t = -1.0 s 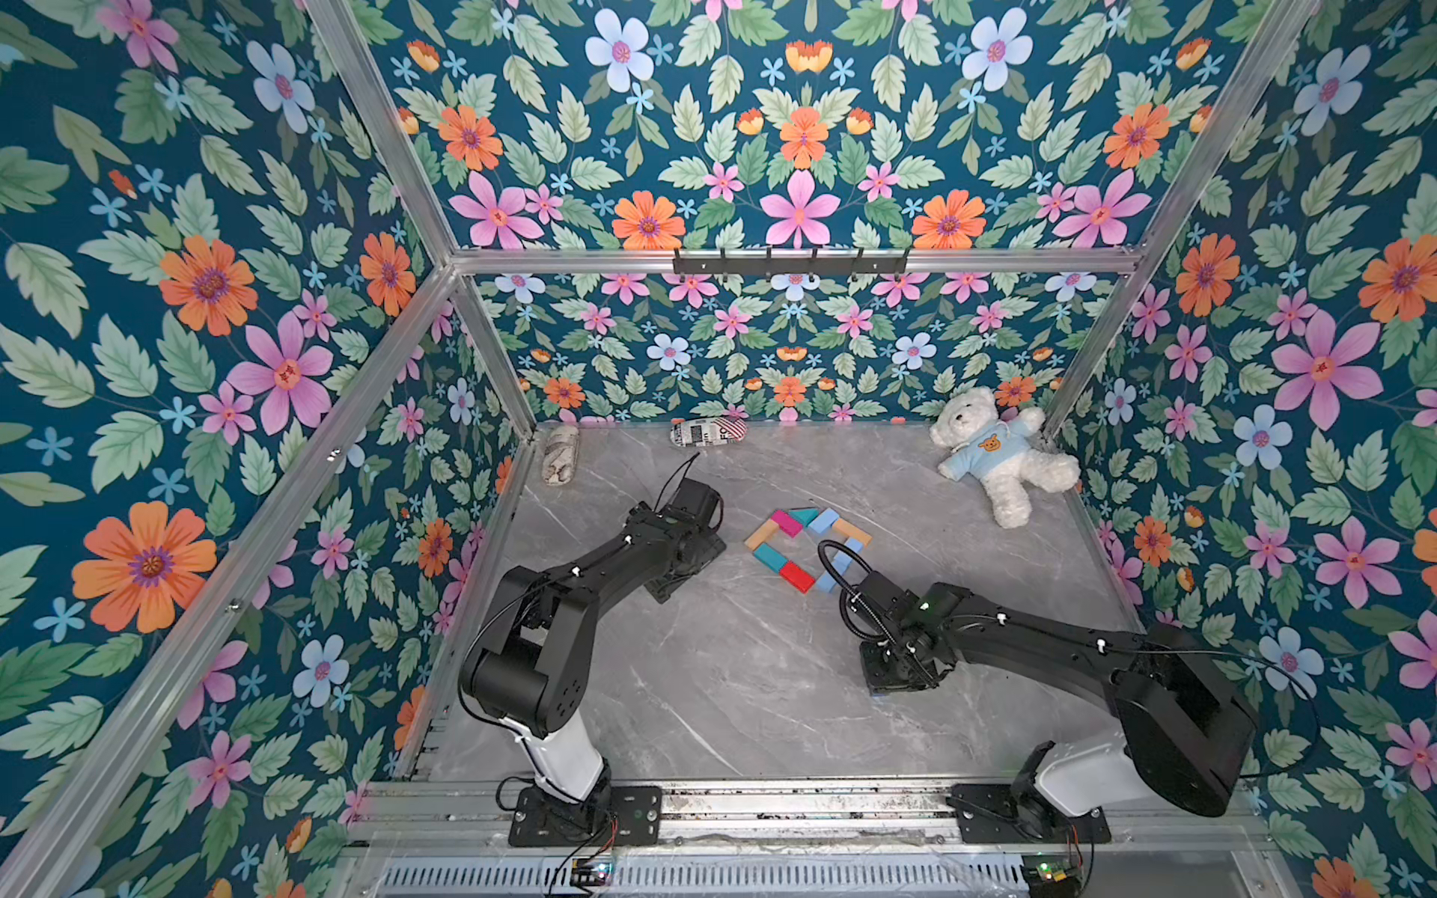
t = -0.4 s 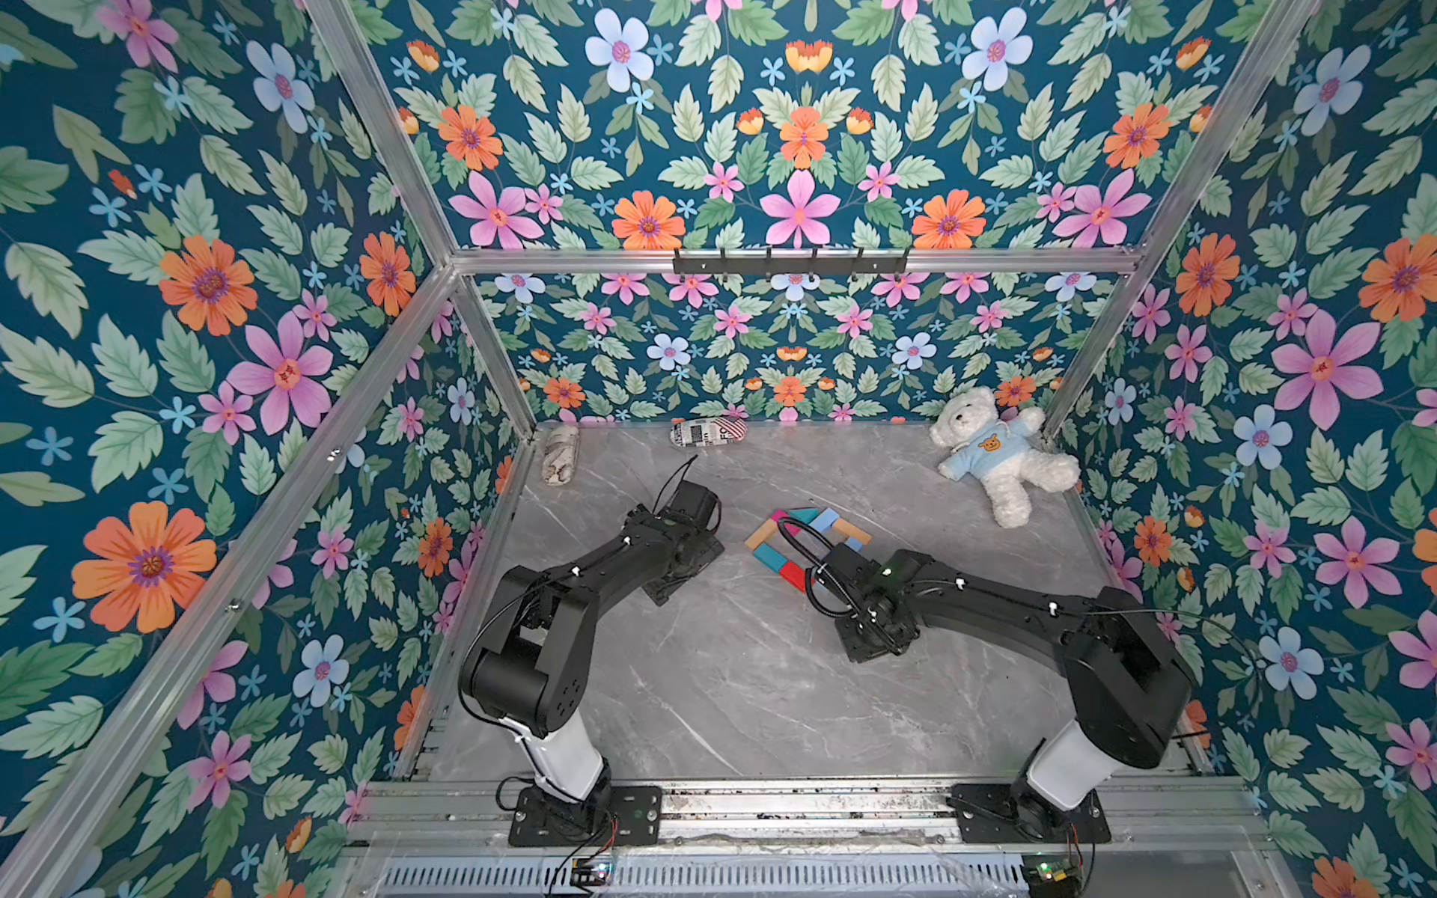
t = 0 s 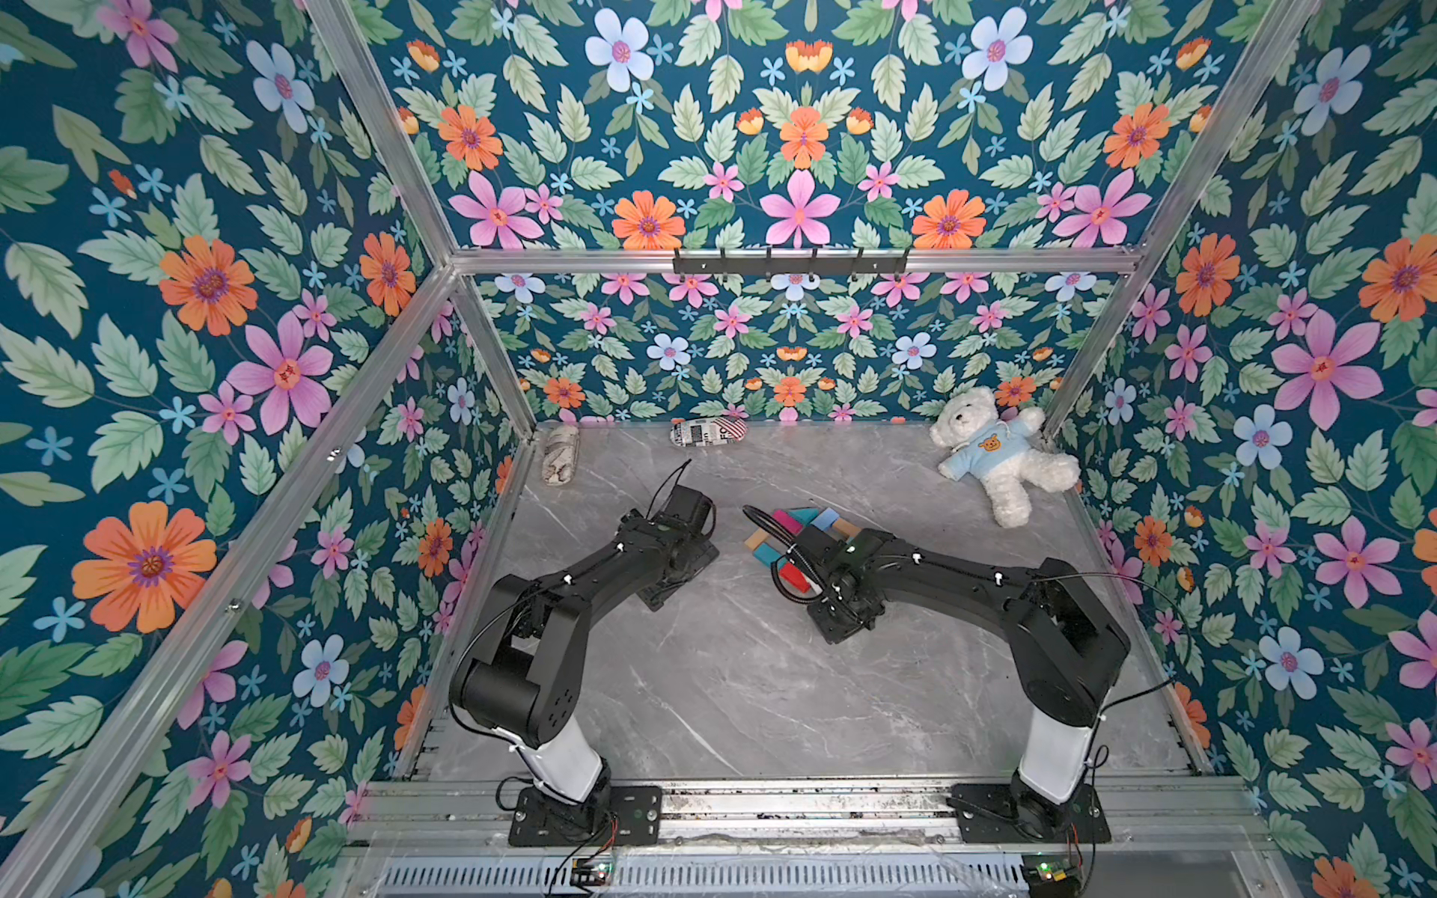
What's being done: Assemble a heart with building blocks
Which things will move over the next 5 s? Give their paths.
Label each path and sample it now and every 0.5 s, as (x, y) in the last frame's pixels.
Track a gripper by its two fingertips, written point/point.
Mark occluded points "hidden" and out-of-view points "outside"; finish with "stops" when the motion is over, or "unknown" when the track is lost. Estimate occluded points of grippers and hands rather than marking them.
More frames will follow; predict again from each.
right gripper: (833, 631)/(822, 615) (820, 615)/(808, 599) stops

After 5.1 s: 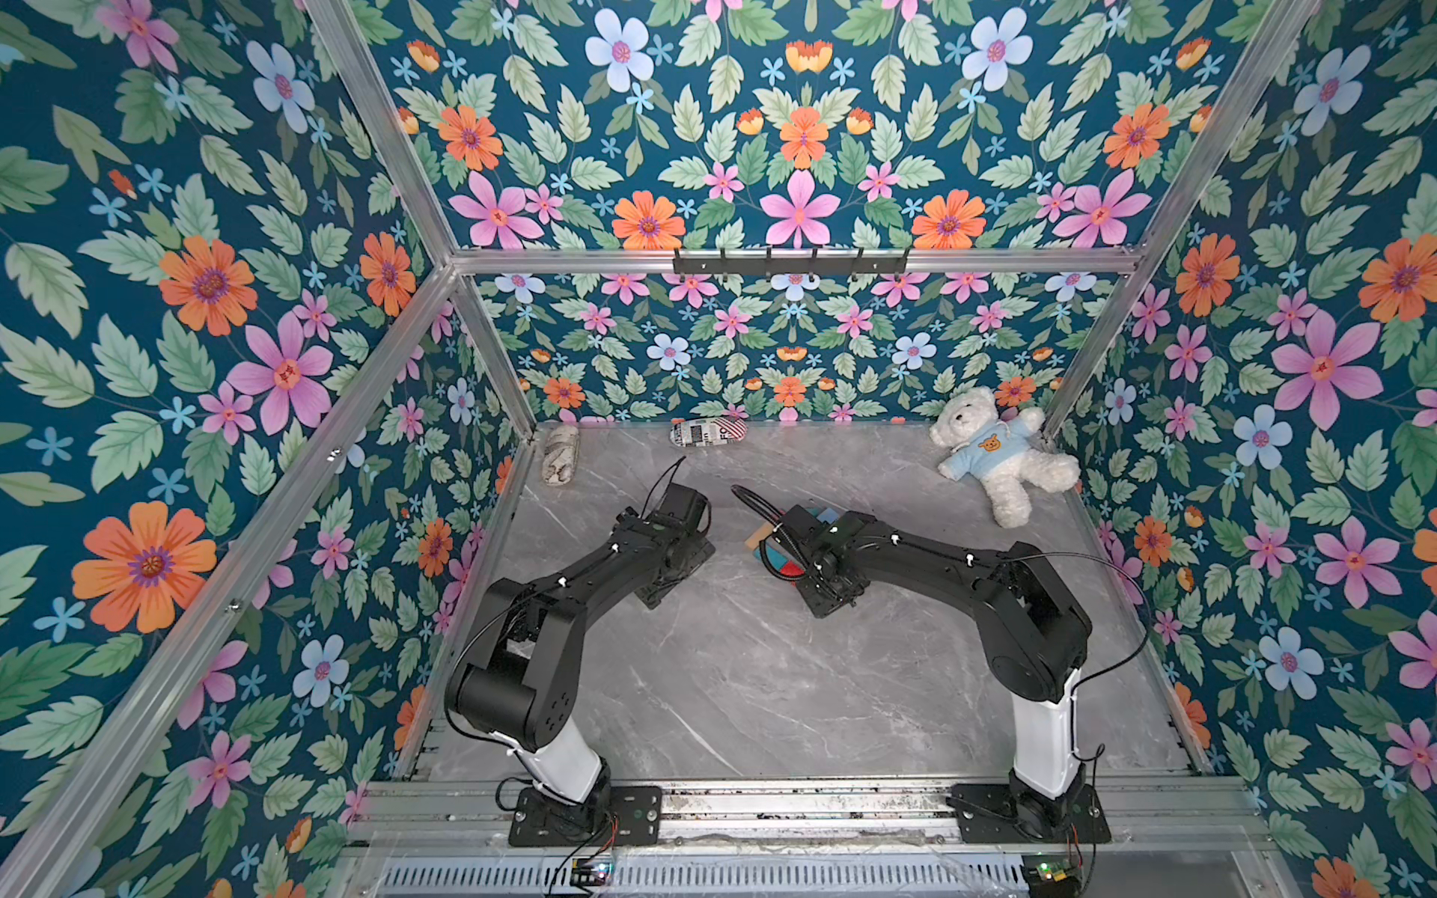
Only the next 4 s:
left gripper: (680, 581)/(692, 570) (680, 579)/(692, 568) (681, 576)/(692, 565) (682, 561)/(695, 548) (671, 509)/(688, 494) (601, 542)/(635, 534) (561, 564)/(622, 551) (559, 548)/(631, 537) (554, 544)/(627, 533)
right gripper: (824, 604)/(811, 588) (824, 602)/(810, 585) (831, 595)/(815, 575) (857, 563)/(847, 541) (914, 516)/(914, 491) (963, 580)/(972, 547) (976, 606)/(997, 570) (979, 541)/(1035, 530) (983, 554)/(1041, 550)

